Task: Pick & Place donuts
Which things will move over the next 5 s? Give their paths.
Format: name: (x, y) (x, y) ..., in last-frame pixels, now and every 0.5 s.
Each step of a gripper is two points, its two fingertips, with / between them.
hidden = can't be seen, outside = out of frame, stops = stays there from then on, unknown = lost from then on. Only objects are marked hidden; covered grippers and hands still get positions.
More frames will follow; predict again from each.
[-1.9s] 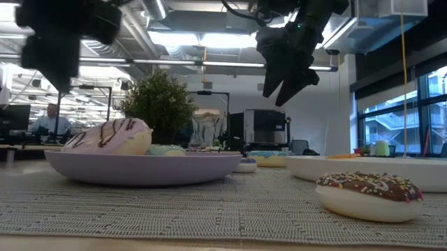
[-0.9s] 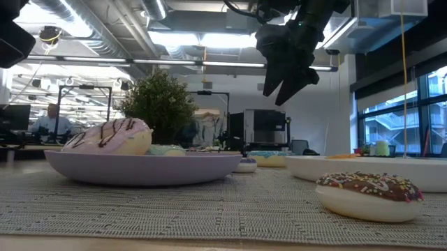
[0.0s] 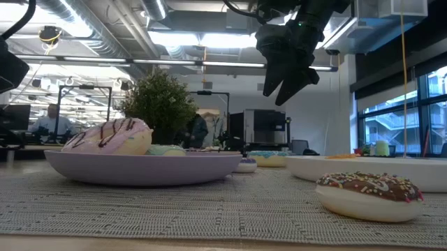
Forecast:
small chocolate donut: hidden hidden hidden (165, 8) hidden hidden hidden hidden hidden hidden (288, 27)
robot's left gripper: outside outside outside (147, 34)/(149, 31) (182, 8)/(183, 6) outside outside outside outside outside outside
robot's right gripper: (266, 97)/(277, 105) (266, 97)/(277, 105) (248, 75)/(257, 91) outside/(209, 17) outside outside outside outside outside outside (327, 9)/(326, 14)

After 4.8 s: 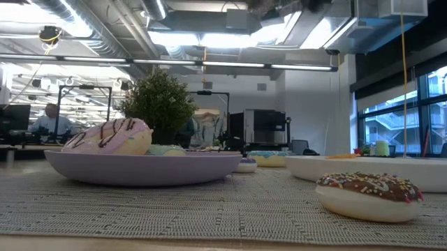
small chocolate donut: (263, 1) (327, 66) (392, 130) (406, 148) (402, 150) (388, 147) (386, 151) (387, 156) (389, 157) (390, 158) (390, 162)
robot's right gripper: outside (374, 63)/(373, 67) (397, 123)/(397, 127) (410, 141)/(410, 144) (406, 145)/(406, 148) (390, 139)/(390, 142) (391, 146)/(391, 148) (393, 153)/(394, 157) (396, 153)/(397, 160) (396, 151)/(397, 157) (406, 158)/(407, 161)

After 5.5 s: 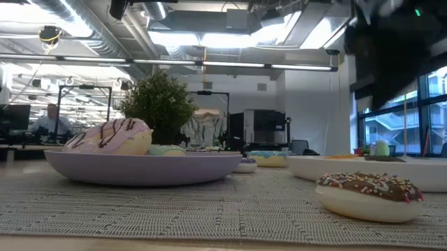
large blue frosted donut: (268, 159) (268, 159) (268, 159) (268, 159) (268, 159) (268, 159) (268, 139) (266, 92) (265, 45) (262, 25) (258, 22)
robot's left gripper: outside outside (190, 9)/outside (190, 14)/(195, 0) (188, 17)/(193, 4) (188, 17)/(193, 4) (188, 17)/(193, 5) (202, 36)/(208, 24) (217, 30)/(226, 1) (222, 34)/(233, 2) (237, 34)/(246, 2)
robot's right gripper: (372, 110)/(372, 114) (319, 62)/(322, 69) (294, 81)/(300, 87) (277, 126)/(285, 131) (271, 153)/(283, 157) (273, 159)/(281, 161) (275, 151)/(278, 152) (269, 80)/(270, 84) (273, 49)/(274, 53) (271, 24)/(270, 29) (266, 28)/(266, 33)

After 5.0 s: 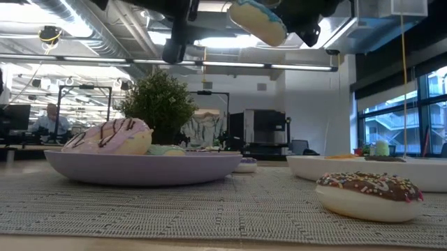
large blue frosted donut: (258, 22) (257, 19) (256, 17) (238, 34) (198, 83) (190, 116) (192, 129) (199, 132) (199, 135) (196, 137) (191, 138)
robot's left gripper: (237, 34)/(246, 2) (246, 20)/outside (248, 15)/(250, 6) (236, 15)/(238, 6) (188, 75)/(190, 69) (185, 109)/(187, 104) (191, 116)/(193, 111) (197, 123)/(200, 117) (194, 127)/(201, 113) (190, 132)/(200, 112) (170, 125)/(181, 108)
robot's right gripper: (266, 28)/(266, 33) (267, 28)/(267, 33) (269, 22)/(268, 33) outside/(293, 23) outside/(295, 25) (291, 14)/(291, 37) (291, 14)/(291, 37) (292, 15)/(291, 38) (294, 19)/(294, 41) stops

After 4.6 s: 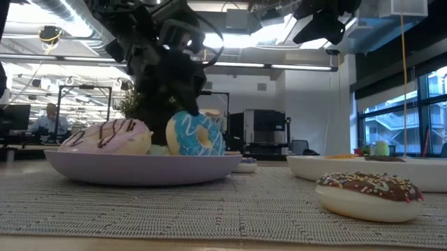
small purple frosted donut: (243, 165) (243, 165) (243, 165) (243, 165) (243, 165) (244, 165) (260, 139) (280, 131) (300, 141) (321, 151) (325, 157)
robot's left gripper: (184, 136)/(194, 117) (168, 121)/(178, 104) (179, 75)/(186, 57) (185, 38)/(192, 21) (185, 40)/(192, 22) (185, 40)/(192, 22) (185, 40)/(192, 22) (185, 39)/(193, 21) (186, 36)/(192, 17) stops
robot's right gripper: (296, 20)/(295, 42) (296, 20)/(295, 42) (279, 62)/(285, 78) (251, 133)/(261, 141) (246, 159)/(255, 164) (245, 165)/(252, 168) (247, 145)/(250, 147) (321, 112)/(321, 114) (322, 151)/(323, 152) (327, 152)/(328, 153) (328, 150)/(329, 152)

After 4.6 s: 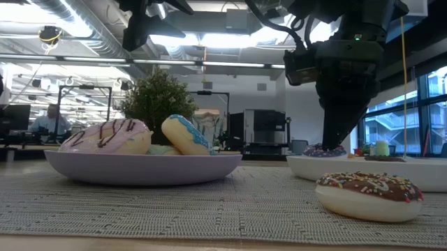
small purple frosted donut: (325, 153) (326, 157) (326, 161) stops
chocolate donut with sprinkles: (369, 197) (369, 197) (369, 197) (369, 197) (368, 197) (367, 197) (377, 151) (385, 130) (389, 148) (392, 162) (391, 164)
robot's left gripper: (185, 36)/(192, 17) (185, 35)/(192, 16) (184, 33)/(191, 14) (183, 35)/(189, 16) (182, 35)/(189, 16) (182, 36)/(189, 16) (182, 35)/(188, 16) (180, 31)/(185, 11) (179, 31)/(185, 10) (180, 33)/(186, 13) (190, 46)/(196, 27)
robot's right gripper: (327, 152)/(328, 153) (327, 139)/(328, 143) (314, 54)/(307, 72) (379, 124)/(350, 138) (382, 194)/(362, 197) (376, 196)/(368, 197) (372, 116)/(366, 120) (387, 135)/(384, 135) (394, 155)/(392, 155) (400, 156)/(393, 156) (376, 91)/(371, 98)

